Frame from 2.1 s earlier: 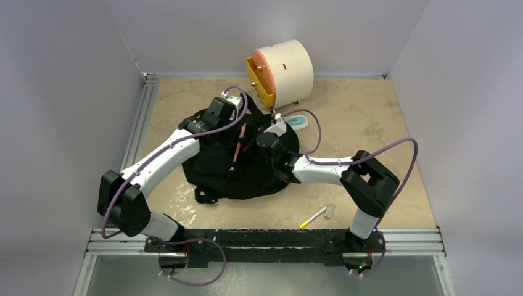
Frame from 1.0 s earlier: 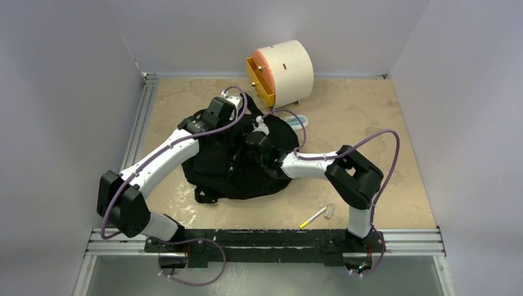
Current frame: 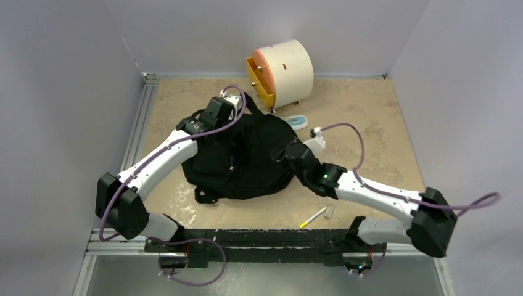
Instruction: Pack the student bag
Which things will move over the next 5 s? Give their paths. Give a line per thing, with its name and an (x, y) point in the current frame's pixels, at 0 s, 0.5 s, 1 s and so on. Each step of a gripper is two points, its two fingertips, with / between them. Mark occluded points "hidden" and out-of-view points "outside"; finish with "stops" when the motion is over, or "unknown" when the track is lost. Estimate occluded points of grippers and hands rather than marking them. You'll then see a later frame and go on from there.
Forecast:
white marker with yellow cap: (313, 218) (313, 218) (313, 218) (313, 218) (313, 218) (311, 216) (304, 211) (298, 206) stops
robot's right gripper: (272, 151)/(278, 156) (298, 179)/(310, 190) (301, 194)/(314, 204) (304, 201)/(316, 211) (305, 213)/(317, 222) (304, 215)/(309, 220) (302, 213)/(302, 213) (298, 195)/(298, 195) (298, 193)/(307, 201) (294, 197)/(307, 204) (293, 198)/(301, 202)

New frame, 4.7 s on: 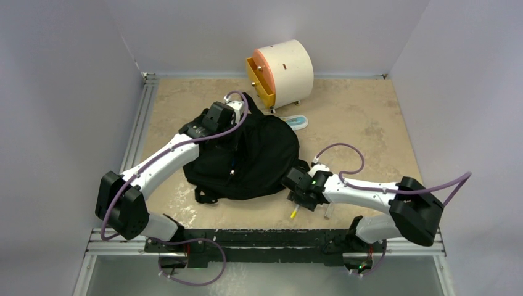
white marker with yellow cap: (297, 206) (297, 204) (294, 203) (292, 184) (260, 166) (242, 160) (241, 157) (241, 154) (236, 147) hidden hidden
robot's right gripper: (293, 198)/(304, 204) (292, 198)/(299, 200) (294, 198)/(294, 198) (301, 181)/(301, 181) (259, 157)/(259, 157) (242, 157)/(242, 157) (242, 154)/(242, 154) (242, 151)/(242, 151) (238, 141)/(238, 141) (232, 142)/(233, 142) (232, 141)/(238, 144)

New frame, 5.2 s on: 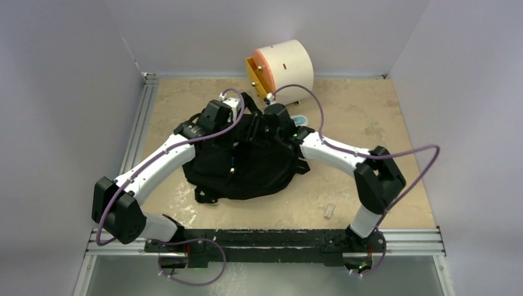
robot's left gripper: (233, 142)/(234, 142) (233, 142)/(234, 142) (234, 143)/(235, 143) (235, 143)/(236, 143) (236, 144)/(237, 144) (236, 144)/(237, 144) (236, 144)/(237, 144) (234, 143)/(243, 145) (255, 147)/(267, 150) (303, 194)/(314, 202) (318, 206)/(331, 217)
robot's right gripper: (238, 138)/(244, 139) (283, 149)/(291, 153) (310, 179)/(325, 186) (307, 193)/(321, 197) (312, 195)/(325, 199) (315, 197)/(325, 200) (311, 194)/(311, 194) (290, 163)/(299, 167) (332, 100)/(344, 111) (362, 99)/(371, 114) (366, 99)/(375, 113)

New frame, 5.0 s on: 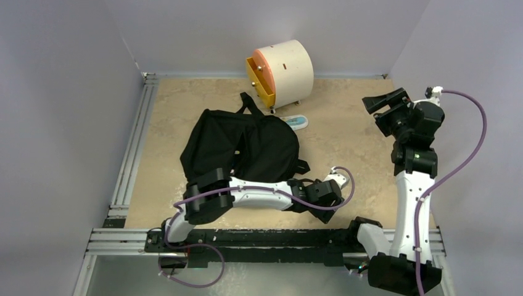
small beige eraser: hidden hidden hidden hidden (296, 150) (284, 145) (284, 144) (284, 144) (284, 143) stops
robot's left gripper: (318, 206)/(330, 217) (324, 207)/(336, 217) (327, 211)/(331, 215) (308, 200)/(312, 203) (282, 149)/(286, 150) (280, 150)/(284, 152) (280, 149)/(284, 151) (281, 148)/(285, 150) (274, 144)/(287, 151) (230, 145)/(247, 150) (226, 143)/(241, 149)
robot's right gripper: (366, 99)/(376, 113) (362, 105)/(372, 119) (359, 108)/(368, 121) (356, 109)/(366, 122) (305, 117)/(315, 123) (284, 131)/(292, 134) (283, 136)/(289, 139) (283, 140)/(285, 141) (284, 137)/(285, 138) (292, 131)/(292, 132) (291, 134)/(292, 134)

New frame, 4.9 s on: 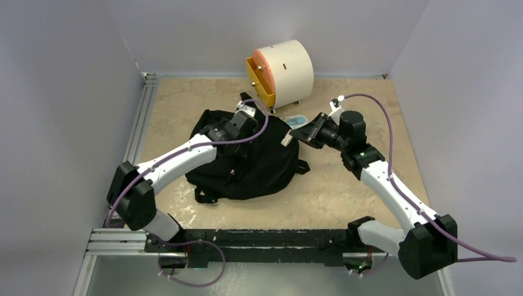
small beige eraser: (287, 140) (285, 143) (265, 150) hidden hidden hidden hidden hidden hidden hidden hidden
robot's left gripper: (224, 142)/(240, 148) (230, 141)/(237, 144) (232, 141)/(233, 141) (231, 138)/(232, 138) (232, 136)/(233, 137) (230, 136)/(232, 137) (233, 141)/(235, 142) (233, 147)/(242, 149) (230, 152)/(236, 153) (234, 154)/(237, 154) (238, 152)/(240, 152)
robot's right gripper: (291, 133)/(292, 133) (289, 137)/(289, 137) (268, 144)/(268, 144) (247, 138)/(248, 139) (237, 140)/(238, 141) (227, 146)/(234, 150) (240, 143)/(248, 146) (244, 150)/(253, 153) (243, 153)/(244, 153) stops

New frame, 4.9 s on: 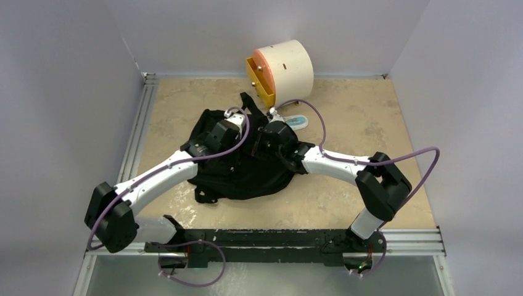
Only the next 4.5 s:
robot's left gripper: (237, 155)/(239, 156) (227, 139)/(228, 139) (233, 157)/(234, 157) (234, 165)/(234, 165) (223, 152)/(229, 152) (205, 167)/(214, 163) (195, 164)/(204, 159) stops
robot's right gripper: (245, 149)/(245, 149) (245, 149)/(245, 149) (244, 150)/(244, 150) (239, 151)/(239, 151) (243, 144)/(247, 144) (244, 130)/(253, 125) (226, 177)/(225, 166) (222, 185)/(218, 177) (221, 185)/(218, 179) (225, 183)/(222, 177)

